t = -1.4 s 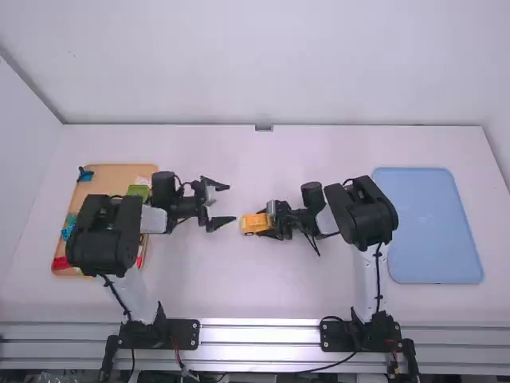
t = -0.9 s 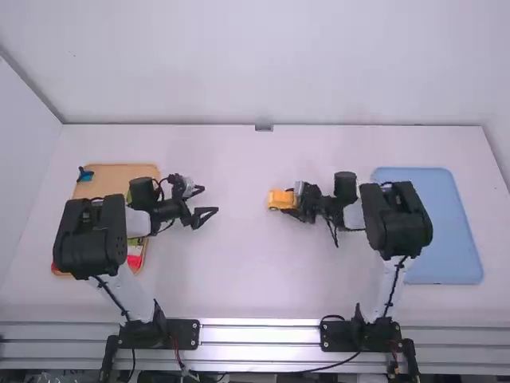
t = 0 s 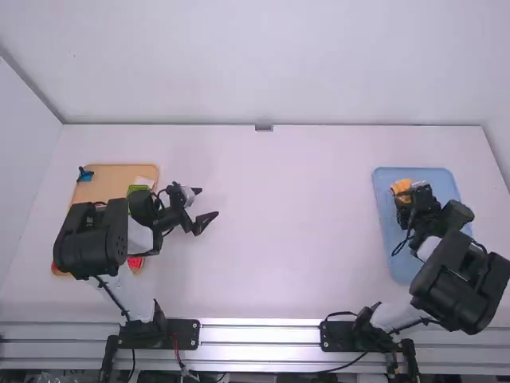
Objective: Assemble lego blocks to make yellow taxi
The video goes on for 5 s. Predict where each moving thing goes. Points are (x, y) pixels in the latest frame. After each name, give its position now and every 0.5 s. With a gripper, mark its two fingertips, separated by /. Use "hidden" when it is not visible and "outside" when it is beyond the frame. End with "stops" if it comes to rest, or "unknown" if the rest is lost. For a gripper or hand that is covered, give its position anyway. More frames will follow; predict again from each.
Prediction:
yellow lego taxi: (403, 192) (424, 198) (419, 203) (414, 216) hidden (412, 221) stops
robot's left gripper: (203, 190)/(218, 212) (203, 190)/(218, 211) (203, 191)/(218, 211) (203, 191)/(218, 211) (209, 185)/(228, 206) (202, 197)/(227, 211) (189, 184)/(221, 201) (165, 191)/(196, 200) (156, 216)/(175, 218) (160, 218)/(168, 218) (164, 218)/(164, 218)
robot's right gripper: (398, 197)/(417, 192) (419, 201)/(439, 204) (412, 201)/(433, 204) (405, 201)/(438, 206) (381, 188)/(413, 191) (331, 174)/(362, 164) (312, 179)/(343, 167) (324, 178)/(353, 169) (350, 200)/(371, 200) (352, 232)/(359, 232) (358, 230)/(358, 230)

